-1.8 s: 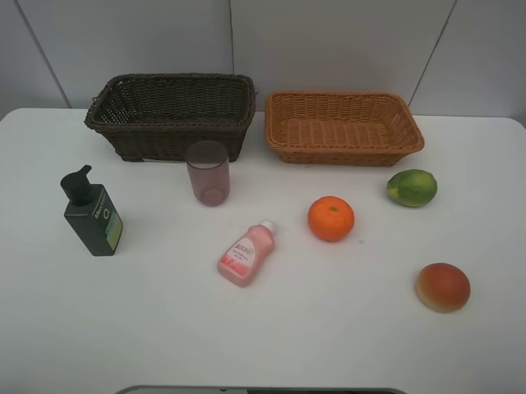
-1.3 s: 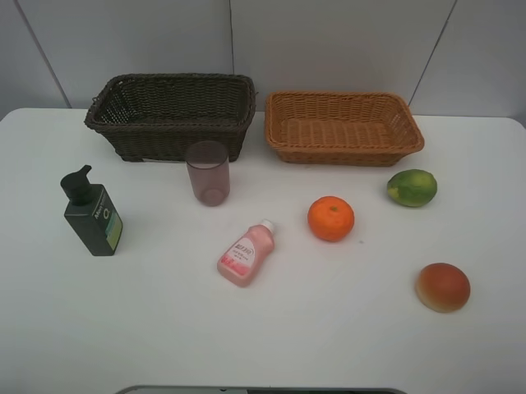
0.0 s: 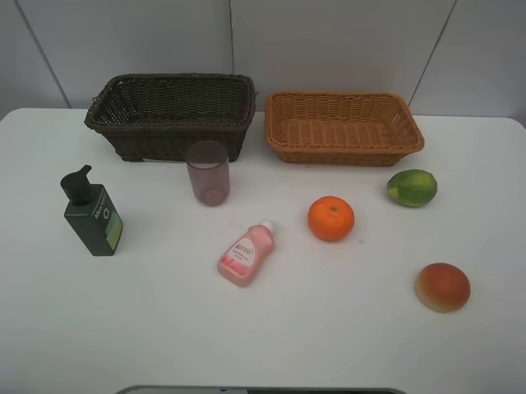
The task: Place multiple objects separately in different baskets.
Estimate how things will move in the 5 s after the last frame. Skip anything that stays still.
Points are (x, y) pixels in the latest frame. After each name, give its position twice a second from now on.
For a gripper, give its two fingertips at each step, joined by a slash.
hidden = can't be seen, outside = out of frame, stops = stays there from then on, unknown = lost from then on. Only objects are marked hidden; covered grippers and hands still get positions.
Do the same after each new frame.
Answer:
black robot gripper: outside outside outside (311, 182)/(372, 181) (307, 198)/(368, 192) (303, 205)/(363, 202) (297, 210)/(356, 210) (296, 219)/(355, 219) (301, 226)/(354, 225) stops

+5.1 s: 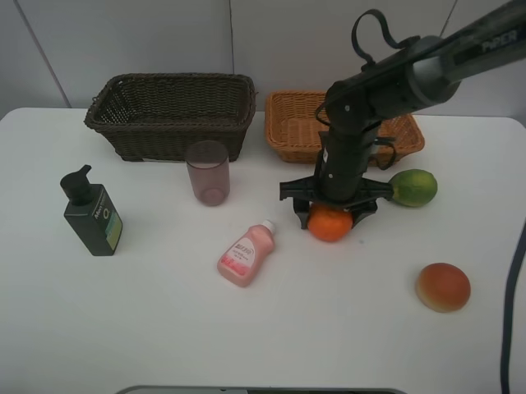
orange: (330, 219) (336, 208) (351, 152) (368, 113) (372, 122) (369, 129) (365, 131) stops
black robot gripper: (304, 228)/(352, 227) (308, 219)/(358, 213) (322, 167)/(375, 152) (340, 123)/(393, 112) (347, 127)/(393, 121) (347, 128)/(390, 127) (355, 133)/(401, 131) (375, 144)/(427, 140) (394, 156)/(453, 149) (396, 165)/(452, 160) (397, 171)/(451, 169)

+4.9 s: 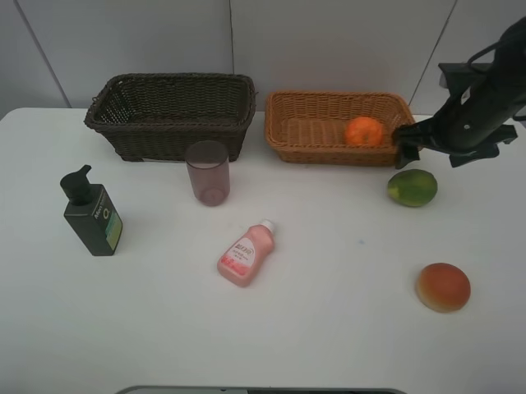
green mango: (412, 188) (410, 188) (408, 187) (406, 187) (407, 188) (409, 188) (417, 157) (371, 105) (327, 93) (314, 127) (316, 132)
black robot gripper: (399, 168)/(453, 167) (392, 179)/(444, 176) (386, 189)/(436, 185) (381, 190)/(430, 186) (383, 192)/(429, 188) (386, 195)/(431, 190) (392, 166)/(441, 159) (344, 117)/(394, 103) (304, 100)/(348, 95) (294, 131)/(331, 127) (294, 134)/(339, 128)

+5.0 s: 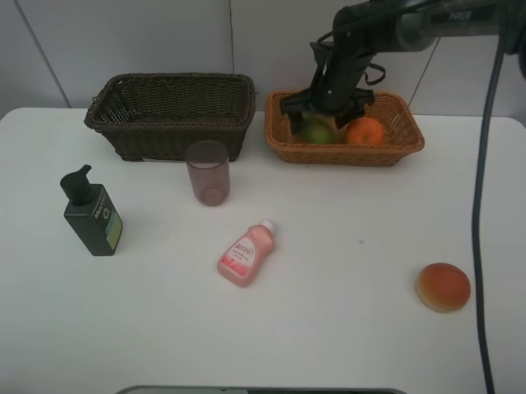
black robot gripper: (294, 134)/(339, 128) (305, 106)/(354, 103) (335, 119)/(390, 113) (397, 152)/(457, 150) (412, 189)/(474, 189) (424, 227)/(489, 227) (426, 255)/(492, 257) (413, 268)/(478, 270) (407, 278)/(471, 279) (406, 280)/(470, 282) (405, 287)/(469, 289)

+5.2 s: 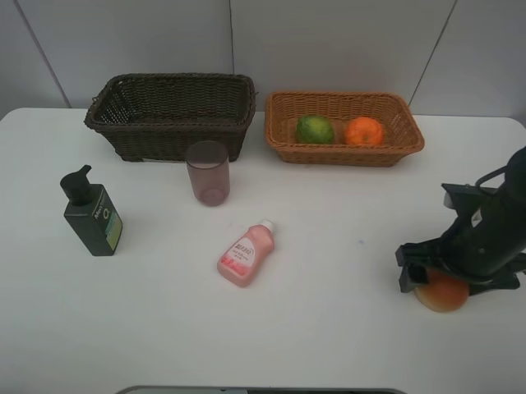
round bread bun: (441, 287) (437, 288) (436, 269) (434, 220) (406, 148) (355, 96) (344, 97) (343, 109) (372, 113) (356, 112) (362, 112)
black robot gripper: (404, 291)/(469, 295) (413, 292)/(464, 293) (412, 273)/(462, 274) (409, 225)/(460, 226) (384, 153)/(429, 153) (337, 99)/(376, 99) (327, 101)/(363, 99) (322, 105)/(364, 104) (328, 93)/(376, 91) (330, 88)/(384, 84) (332, 101)/(390, 95)

